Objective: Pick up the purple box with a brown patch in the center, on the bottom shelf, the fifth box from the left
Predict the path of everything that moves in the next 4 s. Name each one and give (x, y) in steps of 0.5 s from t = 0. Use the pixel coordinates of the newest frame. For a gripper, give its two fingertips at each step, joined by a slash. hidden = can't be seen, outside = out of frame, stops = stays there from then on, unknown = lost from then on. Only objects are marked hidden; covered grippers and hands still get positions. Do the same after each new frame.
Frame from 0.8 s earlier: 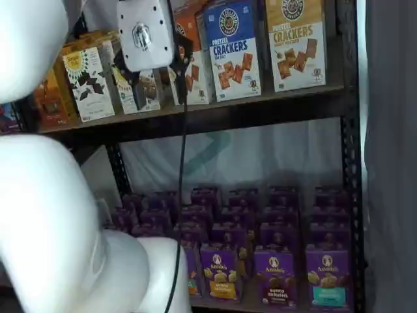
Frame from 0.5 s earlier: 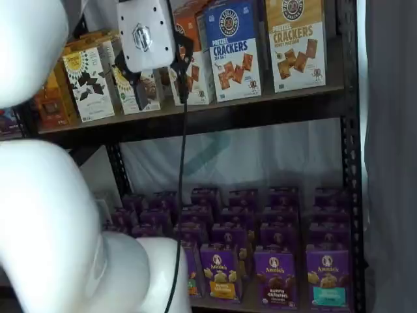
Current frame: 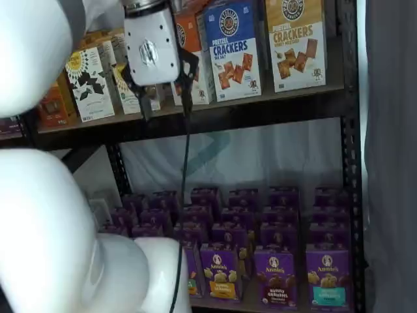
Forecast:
gripper: (149, 114)/(186, 110) (162, 153)/(196, 151) (176, 197)/(208, 196) (193, 243)/(222, 243) (206, 261)/(234, 261) (214, 265)/(240, 265) (221, 265)/(246, 265) (234, 262)/(259, 261) (247, 253)/(272, 252)

